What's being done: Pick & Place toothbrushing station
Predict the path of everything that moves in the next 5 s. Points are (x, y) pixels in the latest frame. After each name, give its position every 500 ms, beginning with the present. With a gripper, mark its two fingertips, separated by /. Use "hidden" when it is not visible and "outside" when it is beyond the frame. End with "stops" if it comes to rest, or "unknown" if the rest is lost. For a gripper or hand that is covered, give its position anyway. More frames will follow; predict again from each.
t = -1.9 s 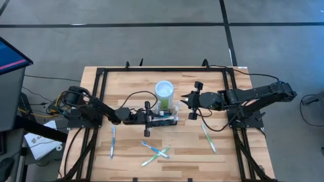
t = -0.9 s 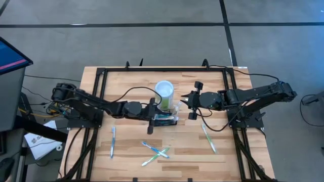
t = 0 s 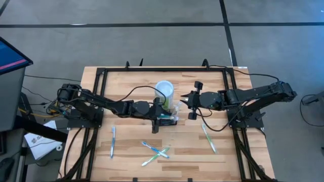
white toothpaste tube: (166, 118) (171, 117) stops
robot's left gripper: (171, 114)/(171, 119) (171, 118)/(171, 118) (170, 115)/(170, 115) (165, 114)/(165, 114) (157, 111)/(157, 111) (154, 110)/(154, 110) (153, 112)/(153, 112) (153, 112)/(153, 113) (153, 113)/(154, 117) (149, 112)/(150, 116) (141, 118)/(142, 121)

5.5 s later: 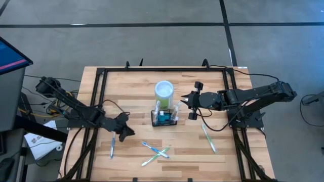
blue and white toothbrush: (113, 142) (113, 142) (113, 142) (113, 142) (113, 142) (114, 142) (111, 140) (118, 135) (127, 125) (136, 113) (142, 104)
robot's left gripper: (134, 132)/(135, 134) (128, 135)/(129, 136) (115, 138)/(116, 139) (111, 134)/(115, 135) (110, 132)/(114, 133) (110, 131)/(113, 133) (113, 132)/(113, 132) (119, 128)/(119, 128) (128, 116)/(128, 116) (136, 106)/(136, 106) (140, 98)/(140, 98)

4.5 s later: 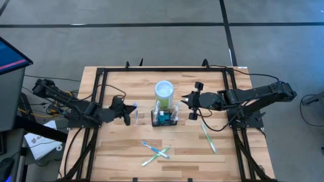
blue and white toothbrush: (136, 113) (142, 104) (148, 103) (150, 104) (151, 105) (151, 108) (152, 108) (153, 108) (154, 111) stops
robot's left gripper: (136, 106)/(136, 106) (140, 98)/(140, 98) (145, 97)/(145, 97) (149, 99)/(149, 99) (150, 101)/(150, 101) (150, 104)/(150, 104) (151, 105)/(151, 105) (151, 102)/(151, 102) (154, 106)/(154, 106) (155, 109)/(155, 109) (155, 109)/(156, 110)

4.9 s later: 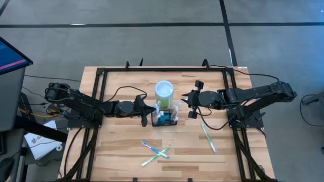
green and white toothbrush: (197, 104) (197, 104) (197, 104) (197, 104) (197, 104) (197, 103) (197, 103) (197, 102) (196, 98) (193, 92) (189, 89)
robot's left gripper: (155, 109)/(156, 110) (153, 107)/(154, 110) (151, 108)/(151, 112) stops
robot's right gripper: (181, 99)/(182, 96) (182, 99)/(182, 96) (188, 95)/(189, 92) (197, 97)/(199, 94) (202, 103)/(203, 101) (203, 105)/(205, 102) (204, 108)/(206, 104) (203, 107)/(204, 106) (203, 105)/(203, 105) (201, 95)/(201, 95) (199, 91)/(199, 91)

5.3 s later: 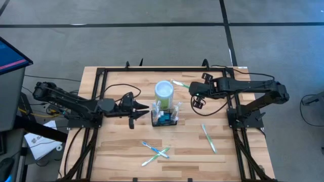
green and white toothbrush: (186, 86) (176, 91) (170, 94) (166, 98) (163, 100) (162, 102) (161, 103) (160, 104) (161, 103) (161, 101) (160, 96)
robot's left gripper: (149, 107)/(149, 111) (146, 103)/(146, 107) (147, 101)/(147, 103) (147, 99)/(146, 101) (149, 102)/(148, 104) (151, 106)/(150, 108) (153, 108)/(152, 109) (152, 110)/(152, 110) (152, 110)/(152, 110) (152, 107)/(152, 107) (152, 102)/(152, 102)
robot's right gripper: (195, 90)/(195, 90) (186, 90)/(186, 90) (180, 91)/(180, 91) (176, 93)/(176, 93) (170, 96)/(170, 96) (169, 96)/(169, 96) (168, 97)/(168, 97) (167, 97)/(167, 96) (167, 96)/(167, 96) (167, 100)/(167, 99) (168, 102)/(168, 100)

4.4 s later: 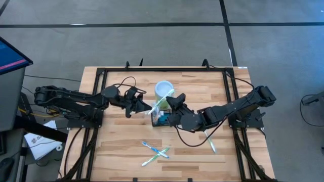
green and white toothbrush: (161, 102) (160, 97) (159, 93) (159, 92) (159, 94) (161, 96) (163, 98) (165, 100) (166, 100) (167, 100) (173, 104)
robot's left gripper: (152, 108)/(152, 108) (152, 102)/(152, 102) (152, 101)/(152, 101) (152, 100)/(152, 100) (152, 103)/(152, 103) (154, 104)/(154, 104) (155, 105)/(155, 105) (158, 108)/(158, 108) (157, 107)/(157, 107) stops
robot's right gripper: (167, 99)/(167, 97) (168, 103)/(168, 100) (164, 102)/(164, 100) (168, 97)/(168, 95) (167, 97)/(167, 95) (167, 99)/(166, 91) (166, 96)/(166, 90) (166, 95)/(166, 91) (166, 94)/(166, 94) (169, 95)/(169, 95) (175, 97)/(175, 97)

